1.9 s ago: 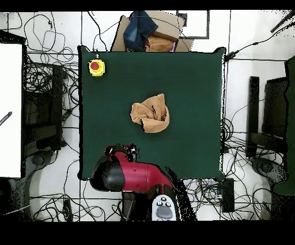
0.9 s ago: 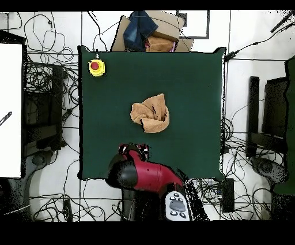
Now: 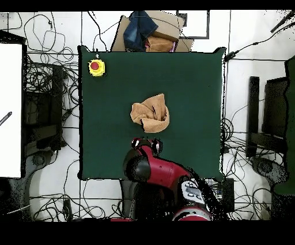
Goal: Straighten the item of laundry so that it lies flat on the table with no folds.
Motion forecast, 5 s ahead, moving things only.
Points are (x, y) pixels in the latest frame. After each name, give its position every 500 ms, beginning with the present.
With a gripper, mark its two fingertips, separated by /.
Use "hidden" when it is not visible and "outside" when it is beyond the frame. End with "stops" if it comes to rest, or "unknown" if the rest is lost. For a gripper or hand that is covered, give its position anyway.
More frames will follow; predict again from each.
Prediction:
black two-finger gripper: (141, 145)/(152, 146) (146, 145)/(156, 147) (152, 133)/(162, 136) (155, 116)/(165, 119) (156, 105)/(166, 109) (155, 102)/(164, 106) (152, 103)/(161, 107) (147, 100)/(156, 104) (148, 99)/(158, 104) (157, 105)/(165, 110) (173, 101)/(180, 107)

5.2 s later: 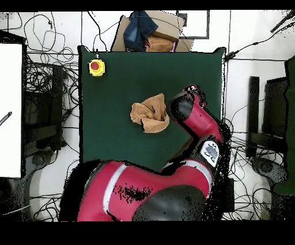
black two-finger gripper: (182, 99)/(188, 106) (176, 97)/(182, 104) (156, 102)/(162, 110) (148, 111)/(156, 116) (147, 119)/(157, 121) (137, 125)/(147, 127) (124, 132)/(134, 134) (123, 135)/(133, 136) (128, 132)/(138, 134) (136, 125)/(146, 128) (143, 120)/(153, 123)

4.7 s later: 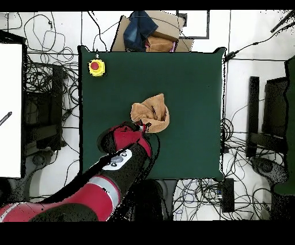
black two-finger gripper: (141, 121)/(151, 124) (146, 120)/(156, 123) (145, 117)/(154, 120) (140, 116)/(149, 118) (137, 111)/(146, 114) (139, 109)/(149, 112) (142, 110)/(152, 113) (139, 112)/(149, 115) (137, 115)/(146, 117) (136, 115)/(144, 117) (138, 117)/(141, 118)

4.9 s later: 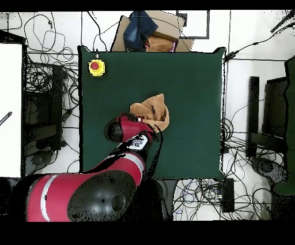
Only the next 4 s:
tan towel: (151, 114) (151, 114) (151, 115) (151, 116) (152, 118) (154, 123) (155, 122) (156, 120) (157, 120)
black two-finger gripper: (138, 116)/(141, 117) (138, 118)/(141, 119) (141, 121)/(144, 122) (144, 124)/(147, 125) (148, 128)/(151, 130) (153, 137)/(156, 139) (157, 137)/(160, 139) (163, 134)/(166, 136) (162, 134)/(165, 135)

